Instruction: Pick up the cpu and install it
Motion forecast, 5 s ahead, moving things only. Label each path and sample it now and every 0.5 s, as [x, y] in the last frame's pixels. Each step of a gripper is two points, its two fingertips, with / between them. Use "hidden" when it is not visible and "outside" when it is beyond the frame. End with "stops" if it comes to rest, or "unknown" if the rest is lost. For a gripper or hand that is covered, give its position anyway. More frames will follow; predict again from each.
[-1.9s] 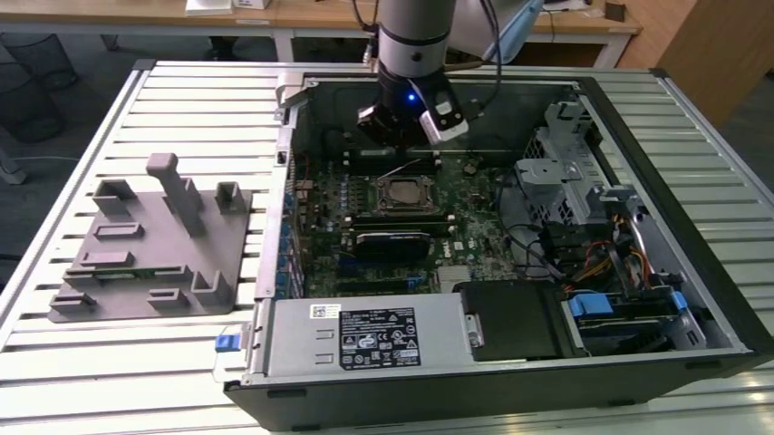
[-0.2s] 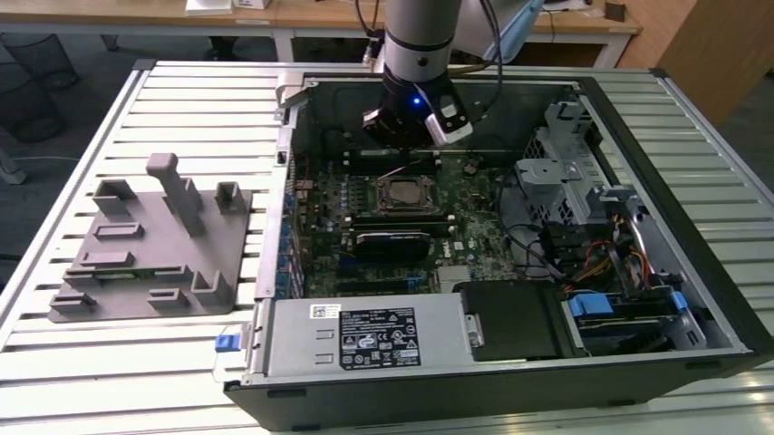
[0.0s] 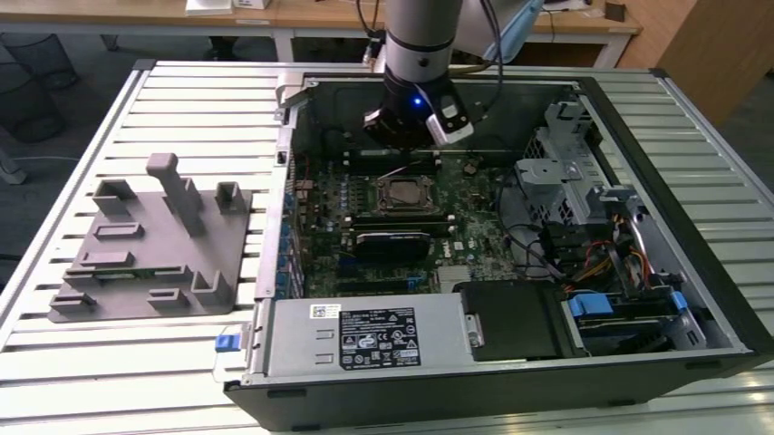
gripper: [402, 166]/[402, 166] [405, 167]/[404, 167] [407, 169]/[406, 169] [408, 171]/[408, 171] [408, 174]/[408, 174] [409, 176]/[408, 176] [409, 176]/[409, 176] [410, 175]/[409, 175] [410, 176]/[410, 176] stops

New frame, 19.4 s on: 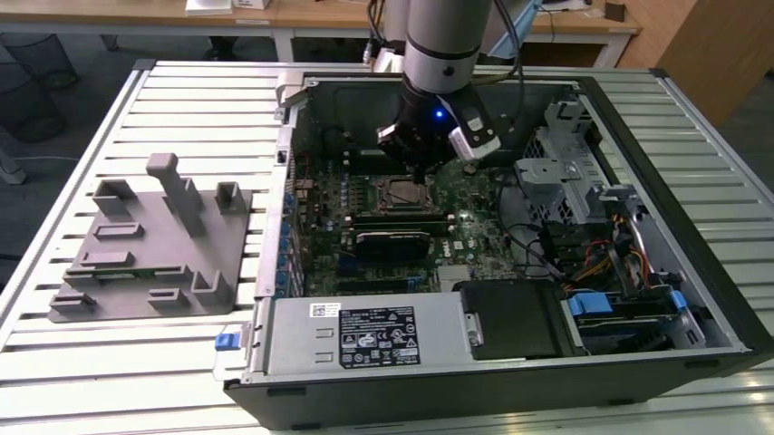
gripper: [416, 185]/[416, 185] [415, 185]/[415, 185] [416, 190]/[416, 190] [417, 195]/[417, 195] [414, 198]/[414, 198] [415, 203]/[414, 203] [409, 205]/[408, 205] [403, 206]/[402, 206] [398, 209]/[398, 209] stops

